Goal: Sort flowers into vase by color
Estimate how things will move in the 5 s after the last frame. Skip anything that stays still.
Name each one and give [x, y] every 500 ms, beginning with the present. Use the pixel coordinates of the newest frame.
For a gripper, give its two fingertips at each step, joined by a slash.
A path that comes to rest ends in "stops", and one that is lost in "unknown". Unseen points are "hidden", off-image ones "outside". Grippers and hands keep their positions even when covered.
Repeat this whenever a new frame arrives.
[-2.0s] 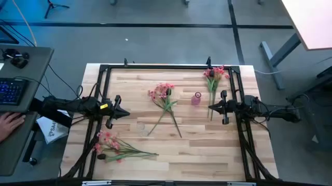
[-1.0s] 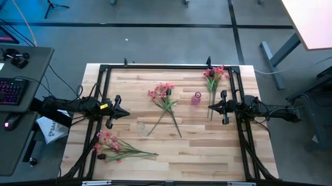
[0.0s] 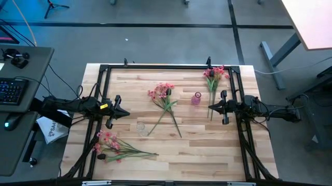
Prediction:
robot's right gripper: [208, 107]/[208, 107] [208, 107]/[208, 107] [208, 107]/[208, 107] [215, 98]/[215, 98] [226, 72]/[226, 72] [206, 75]/[206, 75] [207, 84]/[210, 84] [206, 91]/[213, 92] [205, 92]/[211, 92] [206, 85]/[207, 85] [208, 80]/[210, 80]

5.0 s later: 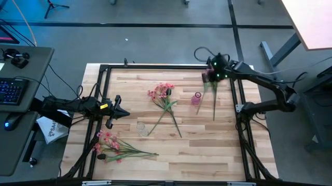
black tulip: [206, 90] [206, 91] [201, 82] [196, 73] [195, 68] [199, 69] [203, 70] [204, 73] [200, 80] stops
robot's right gripper: [208, 80]/[210, 80] [206, 88]/[211, 89] [204, 88]/[208, 90] [193, 63]/[193, 63] [196, 65]/[196, 65] [202, 68]/[202, 68] [201, 71]/[201, 71] [199, 74]/[200, 73] [198, 81]/[199, 78] [206, 89]/[208, 84] [203, 116]/[207, 115]

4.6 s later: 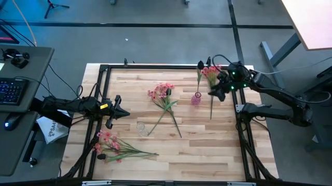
black tulip: [163, 110] [163, 110] [163, 110] [163, 110] [163, 110] [161, 110] [156, 110] [168, 105] [192, 105] [208, 88] [207, 80]
pink flower bunch: [165, 103] [165, 103] [165, 103] [165, 103] [165, 103] [163, 102] [157, 101] stops
robot's right gripper: [208, 95]/[211, 90] [196, 118]/[200, 117] [168, 115]/[174, 117] [160, 113]/[167, 115] [162, 111]/[167, 113] [164, 112]/[168, 114] [158, 112]/[158, 112] [173, 101]/[173, 101] [191, 112]/[191, 112] [206, 87]/[206, 87] [205, 77]/[205, 77]

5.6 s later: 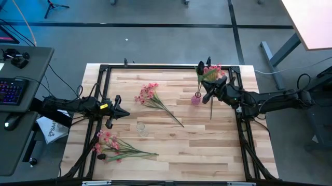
black tulip: [202, 81] [194, 83] [189, 83] stops
robot's left gripper: [130, 114]/[130, 114] [130, 114]/[130, 114] [130, 114]/[130, 114] [130, 114]/[130, 114] [124, 107]/[124, 108] [132, 130]/[132, 130] [122, 166]/[121, 167] [131, 157]/[129, 162] [130, 154]/[129, 158] [131, 157]/[131, 158] [130, 157]/[130, 157]
robot's right gripper: [200, 81]/[201, 81] [200, 89]/[204, 84] [200, 109]/[201, 104] [183, 135]/[181, 129] [158, 151]/[157, 145] [159, 137]/[159, 129] [177, 136]/[178, 127] [181, 138]/[180, 128] [180, 136]/[180, 127] stops

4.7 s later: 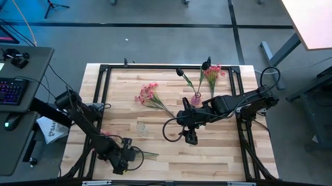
black tulip: [123, 156] [123, 154] [122, 153] [122, 151] [121, 149] [133, 131] [143, 117] [146, 115] [149, 117] [150, 116] [151, 115]
robot's left gripper: [130, 158]/[130, 158] [131, 156]/[131, 158] [134, 155]/[133, 159] [133, 155]/[133, 156] [131, 153]/[131, 153] [146, 116]/[146, 116] [150, 98]/[150, 98] [155, 100]/[155, 100] [158, 102]/[158, 102] [158, 102]/[158, 102] [155, 99]/[155, 98]
robot's right gripper: [179, 135]/[180, 125] [179, 134]/[180, 125] [179, 133]/[179, 123] [178, 131]/[179, 122] [175, 131]/[175, 121] [167, 125]/[165, 112] [158, 113]/[159, 103] [152, 112]/[152, 107] [152, 112]/[151, 107] [151, 109]/[151, 109] [152, 109]/[152, 109]

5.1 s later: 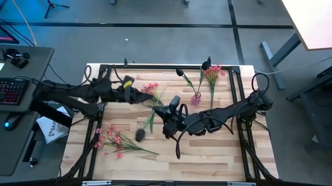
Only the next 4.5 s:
black tulip: [151, 115] [171, 103] [203, 96] [209, 77] [202, 80] [200, 81] [200, 81] [199, 84] [193, 86] [193, 86]
robot's left gripper: [153, 96]/[153, 96] [129, 87]/[129, 88] [135, 102]/[135, 103] [134, 97]/[134, 100] [136, 93]/[135, 96] [135, 86]/[135, 88] [135, 83]/[135, 86] [134, 82]/[134, 85] [129, 83]/[129, 85] [130, 87]/[130, 89]
robot's right gripper: [153, 108]/[153, 108] [170, 97]/[170, 97] [202, 100]/[202, 100] [209, 79]/[209, 79] [193, 85]/[193, 85] [208, 79]/[208, 79] [198, 81]/[198, 81] [198, 83]/[200, 81] [206, 95]/[208, 88] [184, 127]/[185, 122]

